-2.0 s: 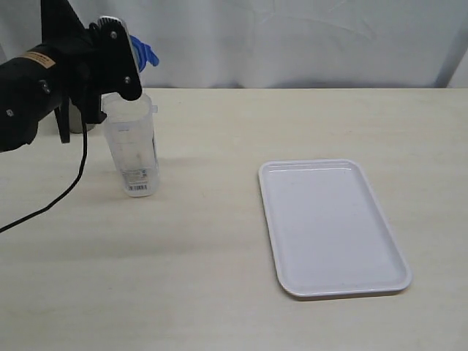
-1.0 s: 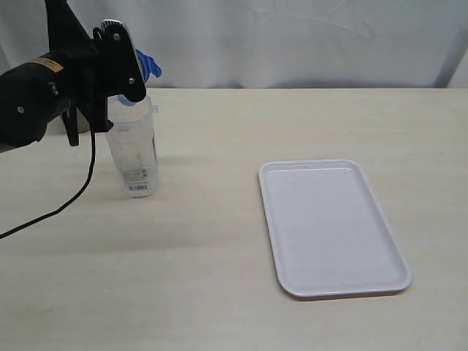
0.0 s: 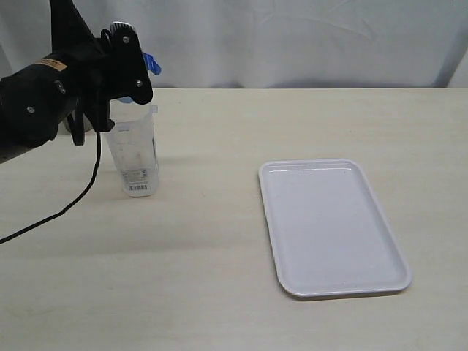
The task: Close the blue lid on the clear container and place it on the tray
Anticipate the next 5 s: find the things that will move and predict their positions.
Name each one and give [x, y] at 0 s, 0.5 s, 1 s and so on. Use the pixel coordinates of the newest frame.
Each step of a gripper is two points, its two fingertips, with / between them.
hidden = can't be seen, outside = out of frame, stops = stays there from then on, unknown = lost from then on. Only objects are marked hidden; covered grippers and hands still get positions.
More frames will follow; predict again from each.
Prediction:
blue lid: [129, 74] [133, 70] [131, 76] [133, 82] [133, 91] [137, 97] [134, 99] stops
robot's left gripper: [110, 42]/[112, 48] [115, 38]/[117, 45] [108, 41]/[110, 48] [114, 56]/[116, 62] [117, 79]/[119, 85] [126, 96]/[128, 102] [134, 111]/[136, 118] [133, 114]/[134, 120] [129, 111]/[136, 131] [125, 110]/[135, 137] [111, 93]/[135, 138]

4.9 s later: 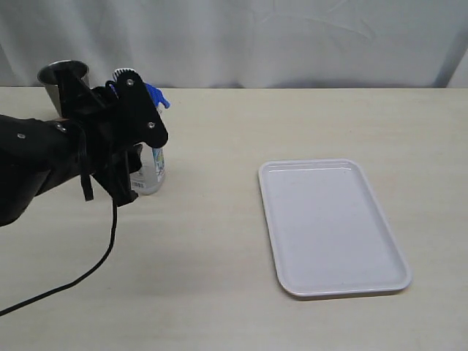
robot's left gripper: [115, 101]/[136, 146] [64, 48]/[89, 70] [43, 63]/[45, 64] [73, 105]/[74, 106] [90, 127]/[91, 128] [92, 122]/[93, 123] [88, 120]/[89, 121] [87, 123]/[88, 124] [106, 157]/[107, 158] [106, 165]/[107, 166] [107, 162]/[108, 163]
robot's right gripper: outside outside outside outside [437, 132]/[441, 131] [357, 140]/[360, 139] [349, 135]/[351, 134] [270, 70]/[272, 69] [215, 67]/[216, 66] [179, 85]/[180, 83] [173, 93]/[174, 91]

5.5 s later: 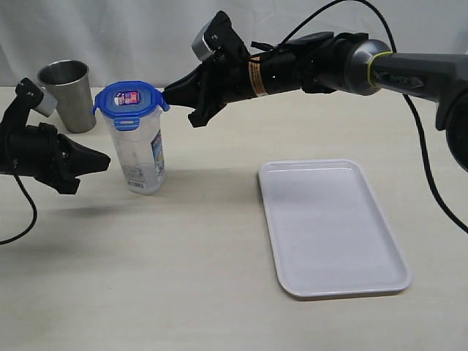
robot's left gripper: [106, 161]/[107, 162] [92, 147]/[94, 148] [76, 108]/[77, 109] [87, 95]/[89, 96] [89, 98]/[91, 99] [88, 95]/[90, 96] [81, 123]/[82, 123] [90, 124]/[92, 125] stops
robot's right gripper: [169, 96]/[170, 94] [171, 96]/[173, 94] [183, 95]/[185, 94] [182, 96]/[183, 95] [182, 96]/[183, 95] [182, 96]/[183, 95] [182, 96]/[183, 95] [182, 96]/[183, 95] [182, 96]/[183, 95] [183, 99]/[188, 89] [171, 109]/[174, 98]

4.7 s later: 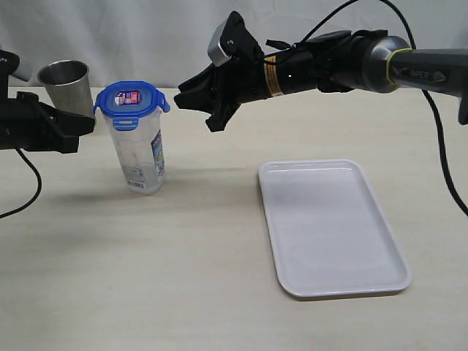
robot's right gripper: [180, 102]/[184, 91] [169, 111]/[172, 100] [160, 120]/[164, 109] [173, 111]/[178, 101] [187, 93]/[188, 91] [175, 102]/[175, 100] [171, 106]/[171, 103] [173, 98]/[174, 96] [173, 95]/[174, 92] [166, 101]/[167, 99] [170, 99]/[171, 97]

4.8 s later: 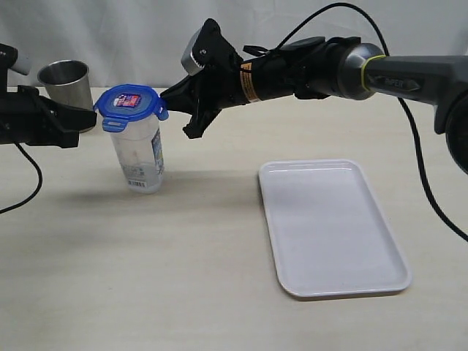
robot's left gripper: [92, 116]/[93, 117] [98, 151]/[100, 151] outside [21, 105]/[24, 106] [96, 161]/[133, 190] [115, 150]/[148, 172] [116, 149]/[155, 177] [119, 141]/[158, 170] [125, 135]/[165, 160] [129, 132]/[170, 156] [129, 131]/[169, 155]
robot's right gripper: [166, 102]/[167, 99] [198, 74]/[199, 72] [207, 67]/[209, 66] stops

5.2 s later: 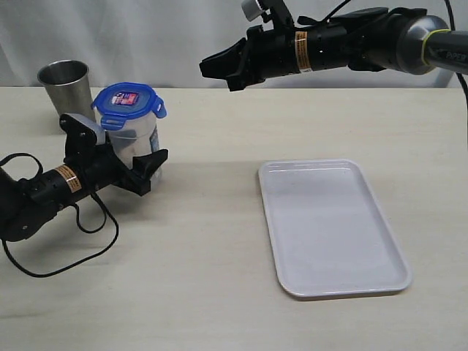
blue lid: [127, 102] [142, 119] [157, 136] [160, 154] [159, 152] [156, 151] [148, 157] [143, 158] [155, 149] [154, 143] [154, 143]
clear plastic container: [135, 146] [147, 165] [158, 184] [159, 197] [159, 197] [157, 195] [151, 197] [150, 196] [157, 192] stops
robot's left gripper: [135, 134]/[166, 153] [157, 138]/[181, 167] [176, 162]/[183, 203] [178, 178]/[180, 222] [178, 177]/[181, 221] [178, 175]/[181, 218] [174, 178]/[177, 222] [172, 179]/[174, 223] [175, 172]/[180, 215] stops
robot's right gripper: [205, 69]/[206, 68] [213, 62]/[214, 61] [313, 62]/[315, 61] [235, 89]/[250, 91] [189, 128]/[208, 126] [176, 145]/[196, 141] [168, 158]/[184, 155] [162, 162]/[175, 161] [168, 128]/[189, 117] [163, 76]/[178, 56] [163, 125]/[166, 88]

